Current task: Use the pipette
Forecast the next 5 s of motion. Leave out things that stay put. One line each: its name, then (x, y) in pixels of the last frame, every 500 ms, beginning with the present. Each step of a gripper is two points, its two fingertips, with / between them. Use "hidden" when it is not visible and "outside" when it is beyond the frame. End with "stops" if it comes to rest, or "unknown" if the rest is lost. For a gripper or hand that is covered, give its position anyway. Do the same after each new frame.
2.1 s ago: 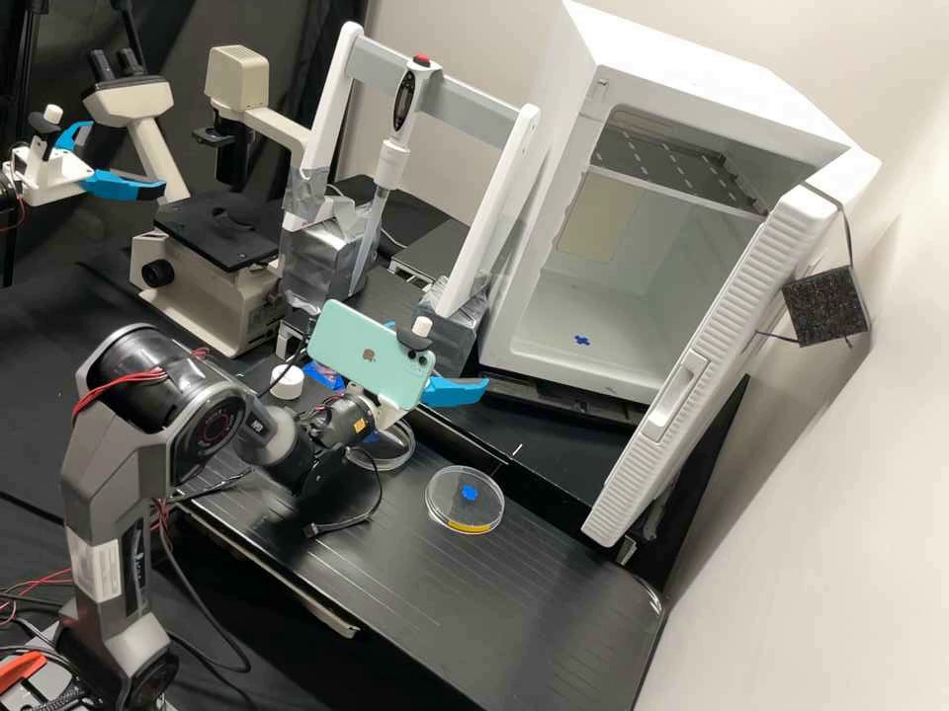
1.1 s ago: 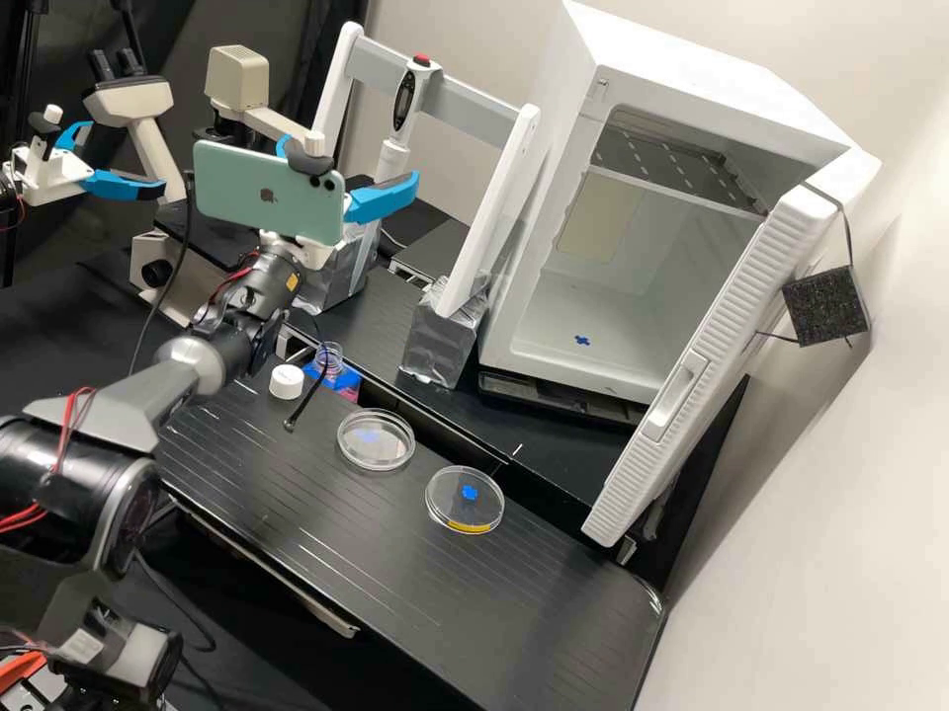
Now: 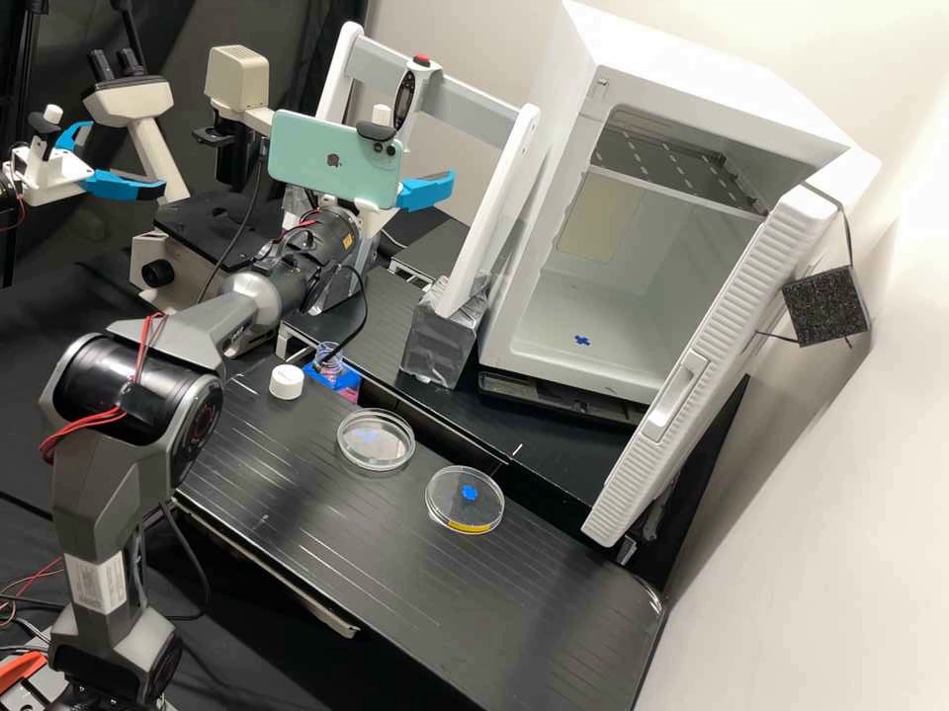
white pipette with red button: (390, 166) (390, 166) (390, 166) (388, 165) (386, 163) (382, 161) (389, 156) (398, 156) (407, 157) (409, 153) (387, 135)
robot's right gripper: (422, 166)/(394, 157) (420, 155)/(392, 146) (410, 152)/(382, 144) (411, 153)/(384, 145) (407, 153)/(380, 145) (404, 149)/(376, 141) (412, 148)/(384, 138) (421, 148)/(394, 135) (433, 152)/(405, 137) (445, 145)/(418, 129) (424, 117)/(395, 102)

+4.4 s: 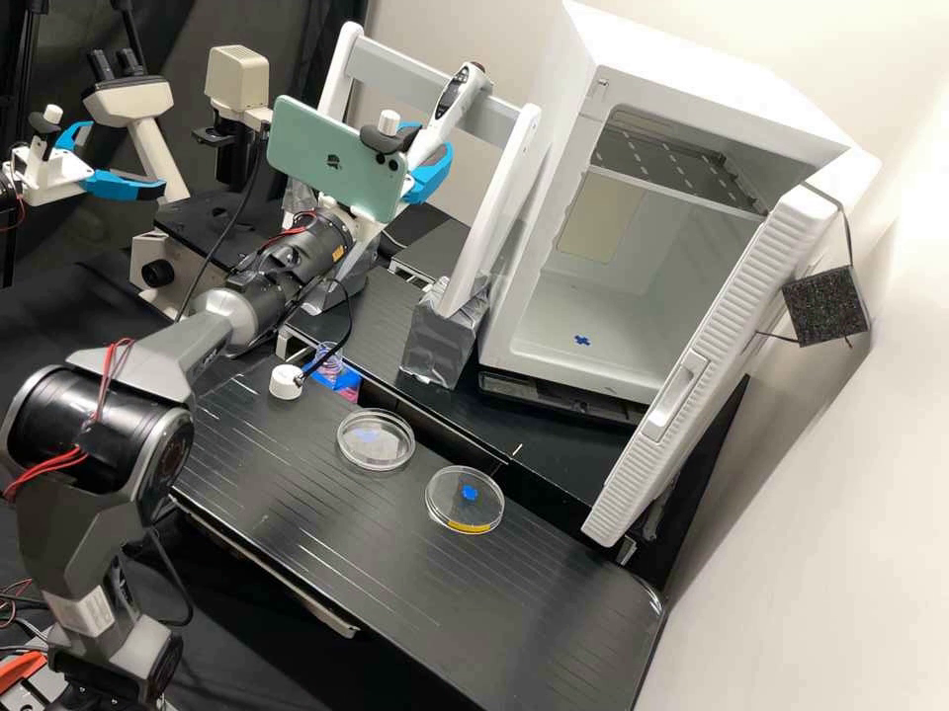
white pipette with red button: (414, 157) (391, 139) (385, 136) (388, 149) (396, 167) (402, 173) stops
robot's right gripper: (444, 148)/(417, 132) (428, 125)/(400, 109) (417, 113)/(389, 100) (413, 149)/(386, 135) (452, 177)/(349, 128) (467, 174)/(367, 125) (459, 180)/(360, 132) (421, 164)/(395, 151) stops

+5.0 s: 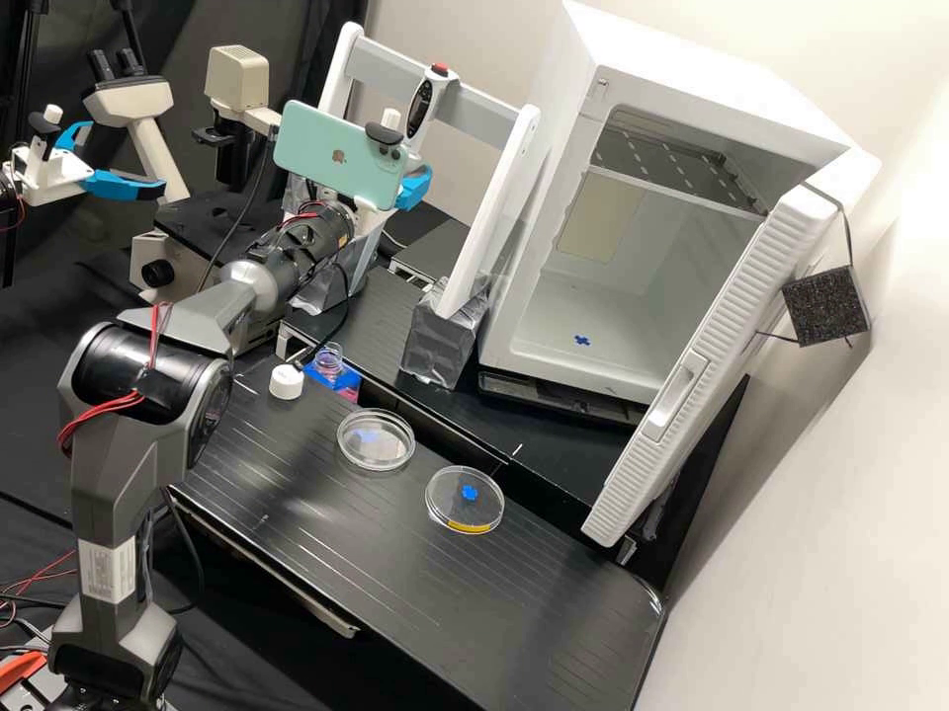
white pipette with red button: (400, 175) (406, 170) (412, 165) (418, 160) (399, 185) (372, 209) (361, 235) (354, 262) (347, 265) (339, 247) (339, 217)
robot's right gripper: (423, 169)/(397, 157) (425, 169)/(399, 156) (434, 162)/(408, 148) (443, 156)/(416, 142) (430, 178)/(402, 165) (390, 210)/(362, 199) (385, 233)/(357, 221) (378, 260)/(352, 248) (366, 262)/(340, 250) (367, 245)/(340, 232) (358, 197)/(327, 185)

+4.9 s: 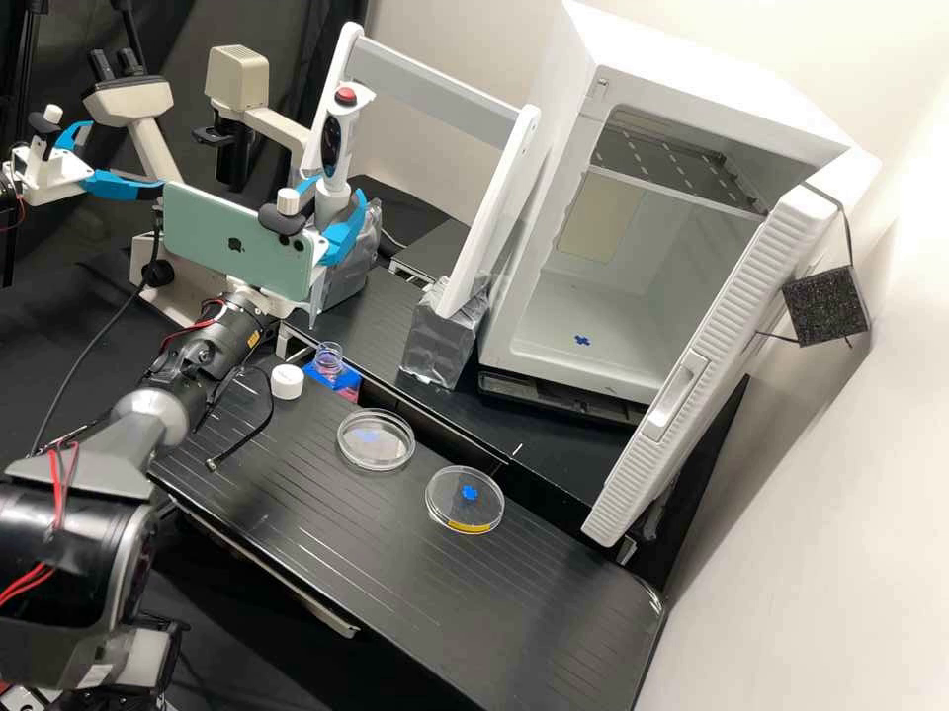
white pipette with red button: (331, 207) (370, 254) (401, 291) (393, 271) (378, 188) (368, 121) (378, 120) (385, 124) (387, 146) (389, 159) (390, 166)
robot's right gripper: (358, 199)/(327, 186) (381, 237)/(349, 225) (437, 290)/(406, 274) (425, 280)/(393, 265) (383, 173)/(349, 162) (401, 134)/(371, 122) (424, 122)/(395, 110) (408, 133)/(380, 121) (411, 149)/(383, 137) (416, 164)/(389, 152) (452, 185)/(351, 142)

